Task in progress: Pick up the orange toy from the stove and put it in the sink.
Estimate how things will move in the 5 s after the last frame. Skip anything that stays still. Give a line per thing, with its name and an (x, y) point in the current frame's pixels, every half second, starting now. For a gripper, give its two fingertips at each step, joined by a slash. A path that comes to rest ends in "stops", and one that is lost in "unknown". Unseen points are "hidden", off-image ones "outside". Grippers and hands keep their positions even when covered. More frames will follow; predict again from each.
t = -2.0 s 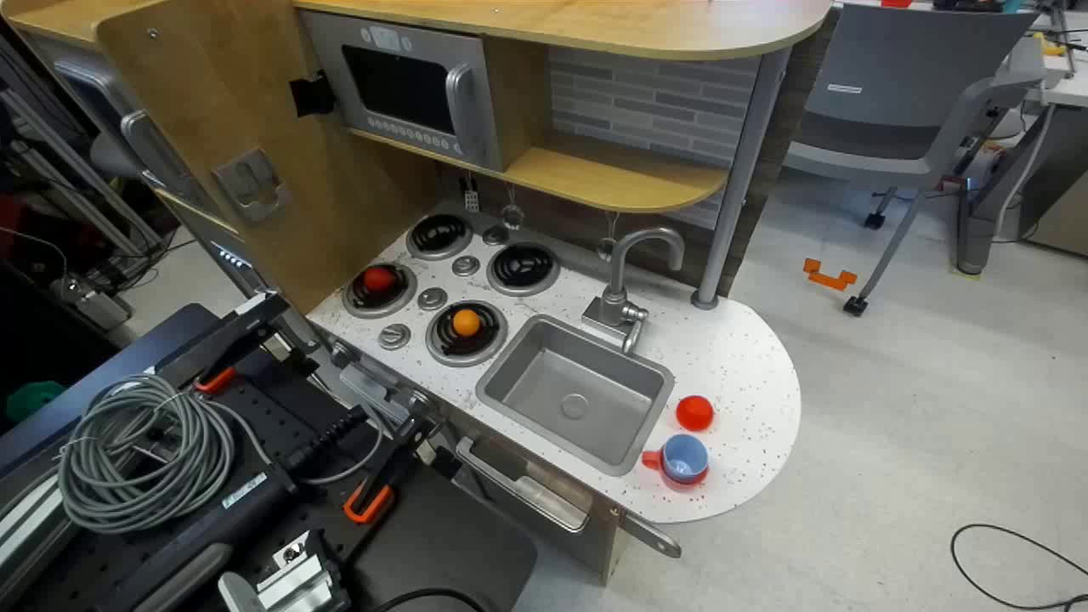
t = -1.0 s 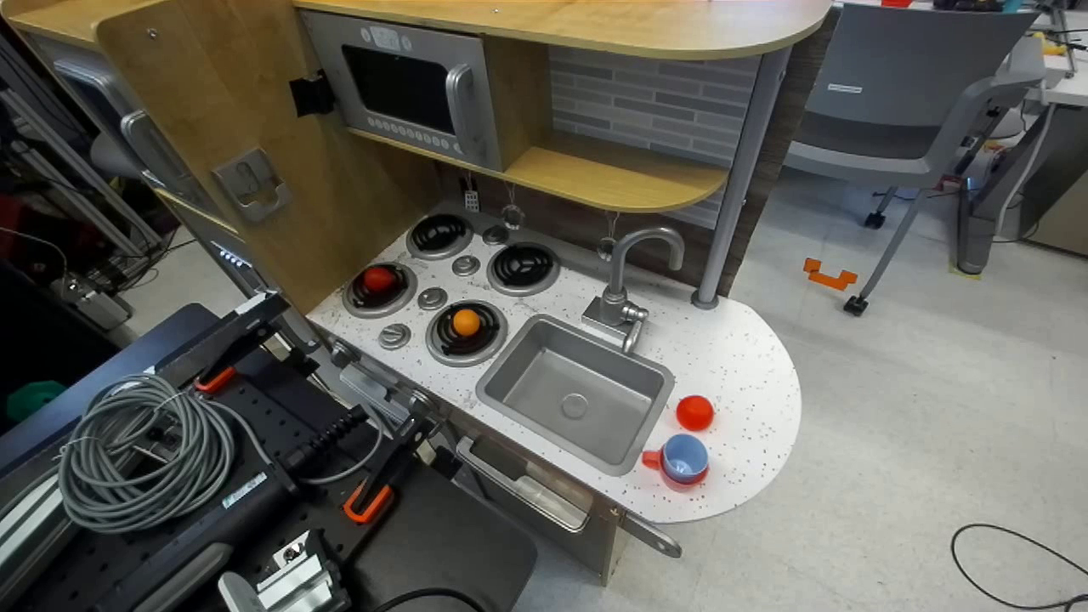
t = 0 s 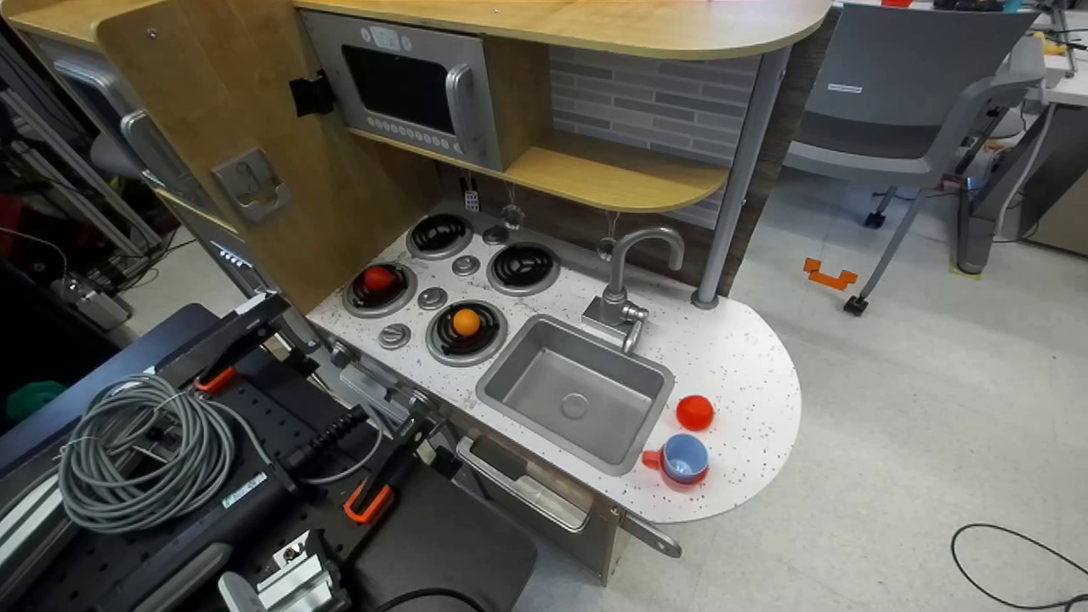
gripper: outside (70, 32)/(13, 25) (194, 91)/(129, 73) (264, 94)/(199, 71) (386, 195)/(326, 167) (427, 247)/(372, 221) (449, 285)/(398, 261) (461, 327)/(413, 304) (479, 331)/(434, 309) (492, 314)/(448, 295) (488, 330)/(446, 310)

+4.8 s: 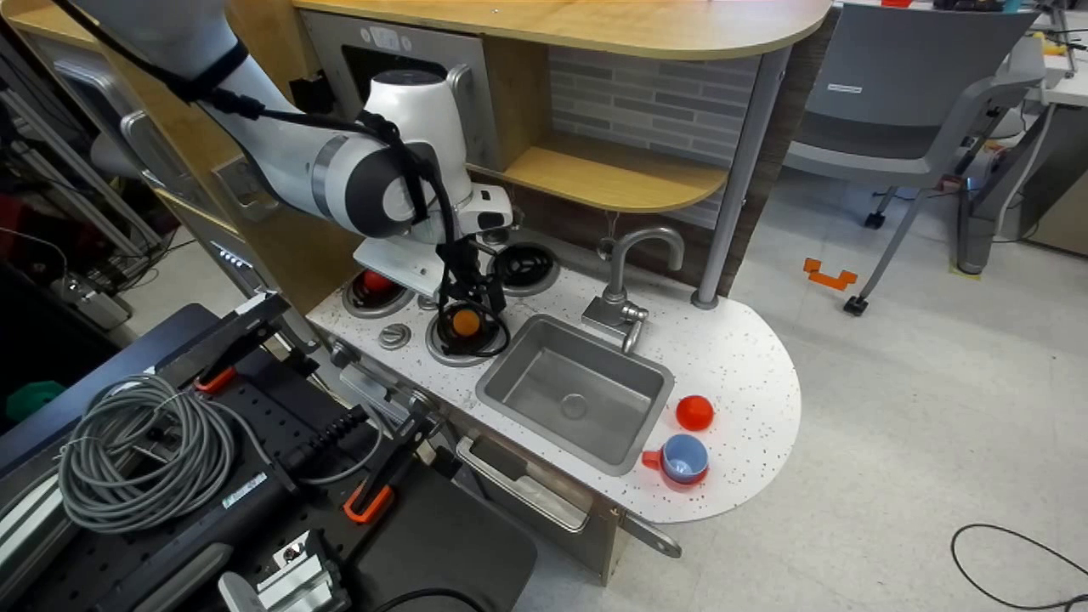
orange toy ball: (466, 321) (466, 321) (466, 321) (482, 332) (520, 361) (557, 388) (578, 405) stops
gripper: (488, 325)/(446, 306) (488, 333)/(448, 315) (481, 332)/(460, 324) (496, 342)/(474, 334) (541, 369)/(518, 357) (575, 401)/(552, 387) (590, 418)/(568, 403) (590, 419)/(569, 406) (599, 422)/(566, 402) (600, 418)/(555, 393) (593, 398)/(542, 370)

